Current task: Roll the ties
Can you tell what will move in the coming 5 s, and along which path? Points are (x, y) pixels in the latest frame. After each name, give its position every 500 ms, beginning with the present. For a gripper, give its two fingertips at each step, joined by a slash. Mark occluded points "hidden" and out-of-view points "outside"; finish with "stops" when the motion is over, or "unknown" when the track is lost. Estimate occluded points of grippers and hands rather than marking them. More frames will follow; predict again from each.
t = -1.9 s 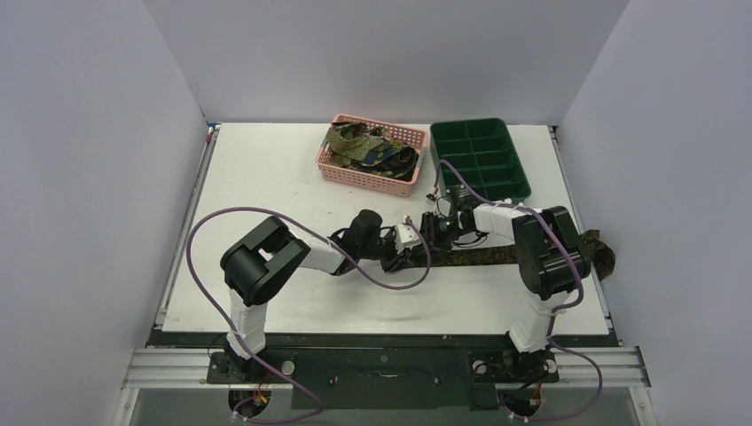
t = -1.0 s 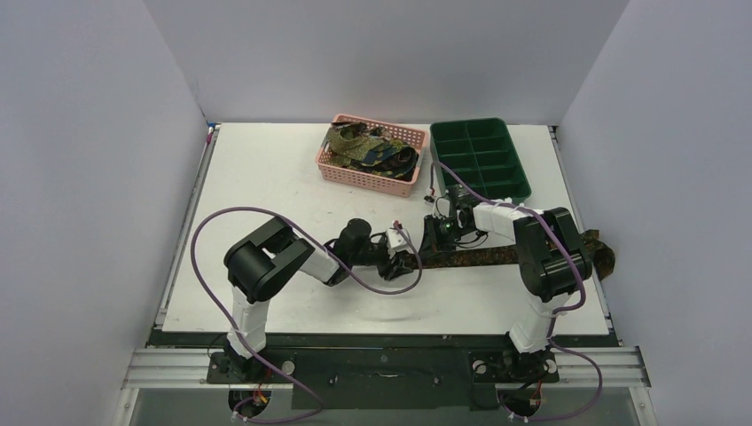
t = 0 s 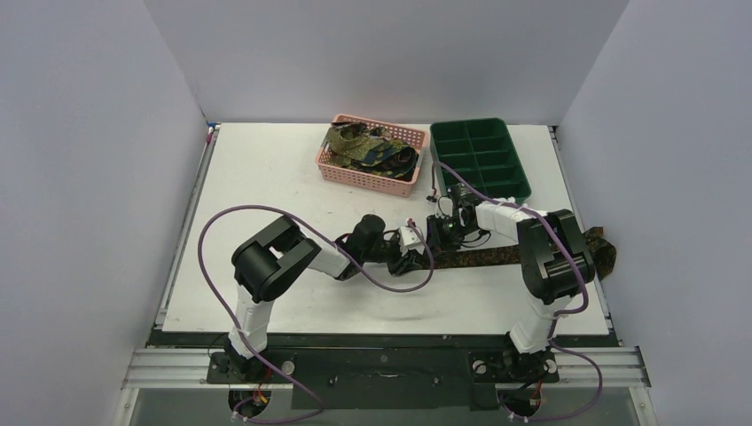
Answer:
robot's left gripper: (419, 258)/(422, 267) (416, 259)/(418, 267) (415, 258)/(418, 267) (407, 251)/(413, 275) (429, 255)/(433, 270) (420, 262)/(422, 271) (405, 251)/(410, 272) (424, 252)/(428, 275) (427, 260)/(429, 268) (415, 259)/(417, 267) (411, 257)/(413, 265)
robot's right gripper: (422, 260)/(425, 260) (415, 258)/(424, 259) (420, 260)/(422, 261) (428, 263)/(430, 263) (427, 263)/(429, 264) (426, 265)/(428, 265) (432, 266)/(434, 266) (432, 266)/(434, 266) (429, 264)/(435, 264) (408, 257)/(417, 258) (407, 256)/(410, 257)

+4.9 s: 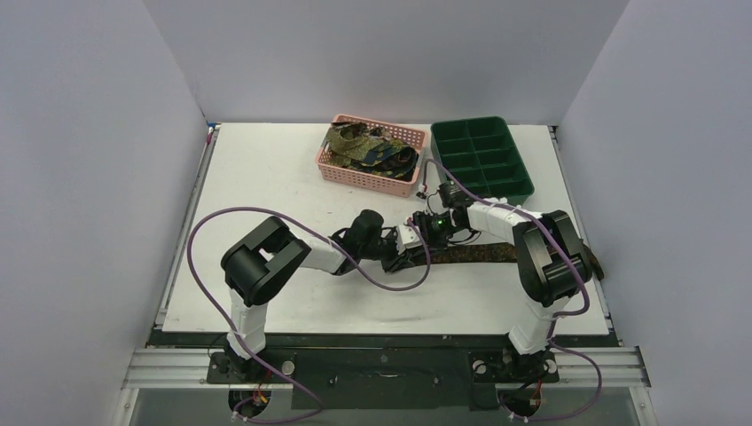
robot's right gripper: (406, 257)/(412, 257) (413, 258)/(415, 259) (417, 258)/(419, 259) (418, 257)/(423, 259) (414, 257)/(418, 257) (420, 260)/(422, 260) (421, 260)/(422, 260) (423, 260)/(424, 260) (420, 261)/(421, 261) (418, 261)/(420, 261) (425, 255)/(432, 256)

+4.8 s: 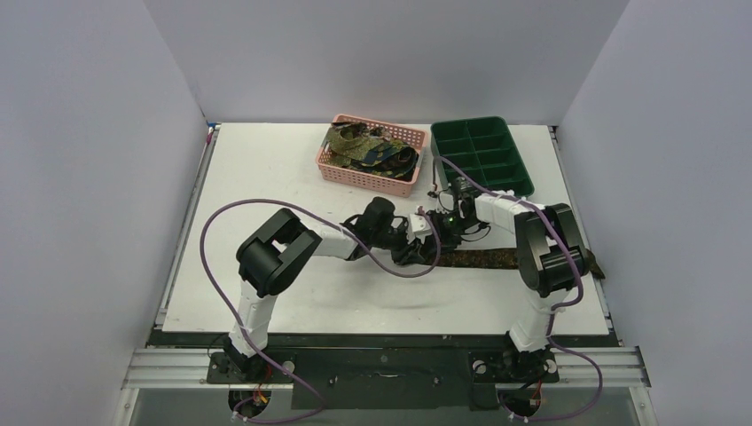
robot's left gripper: (421, 252)/(423, 261) (419, 252)/(420, 261) (418, 253)/(419, 262) (417, 252)/(419, 263) (398, 248)/(402, 268) (388, 238)/(398, 265) (379, 225)/(393, 250) (402, 249)/(410, 275) (410, 257)/(413, 267) (403, 251)/(406, 267) (411, 248)/(417, 269)

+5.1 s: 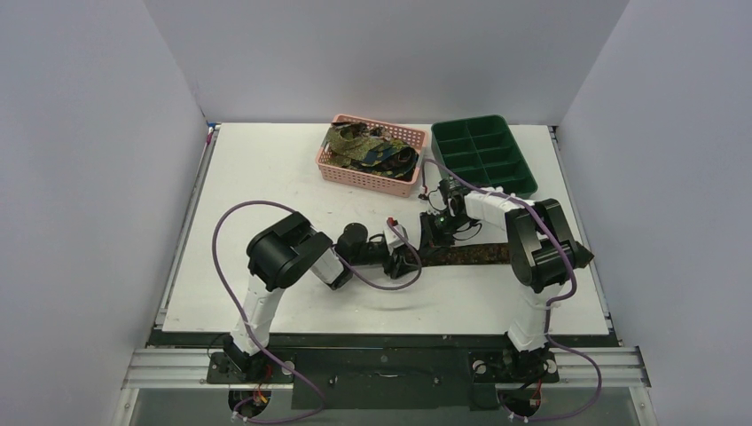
robot's right gripper: (418, 259)/(420, 259) (424, 251)/(433, 252) (407, 254)/(411, 254) (426, 256)/(427, 257) (429, 258)/(431, 258) (427, 257)/(429, 257) (419, 251)/(431, 251) (418, 255)/(420, 255) (435, 260)/(437, 261) (431, 260)/(433, 260) (422, 251)/(435, 250)

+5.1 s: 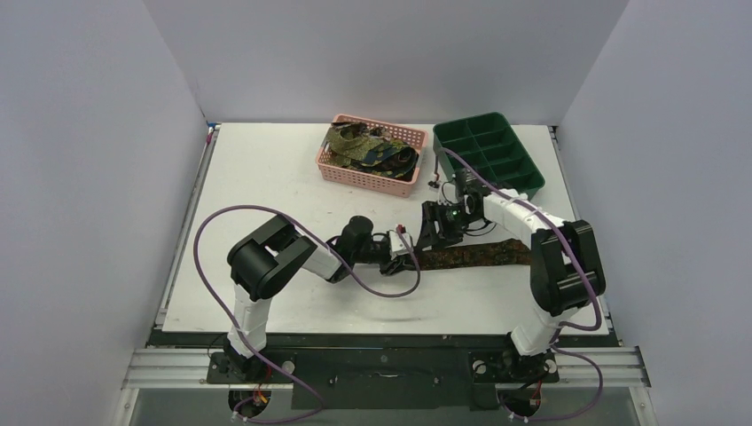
dark patterned tie: (484, 254) (485, 254) (489, 253) (485, 251) (480, 250) (474, 252) (474, 252) (475, 252) (476, 252) (467, 255) (464, 255)
robot's left gripper: (413, 256)/(415, 266) (414, 256)/(415, 266) (412, 249)/(416, 273) (425, 244)/(431, 266) (422, 251)/(424, 259) (418, 253)/(420, 262) (418, 254)/(420, 263) (421, 245)/(426, 267) (433, 250)/(435, 261) (427, 253)/(429, 263) (427, 253)/(428, 264)
robot's right gripper: (417, 248)/(430, 248) (417, 258)/(419, 258) (439, 260)/(441, 260) (435, 260)/(437, 260) (425, 256)/(428, 256) (412, 251)/(424, 252) (415, 253)/(417, 253) (431, 257)/(433, 257) (432, 257)/(434, 257) (426, 251)/(439, 252) (424, 253)/(426, 253)

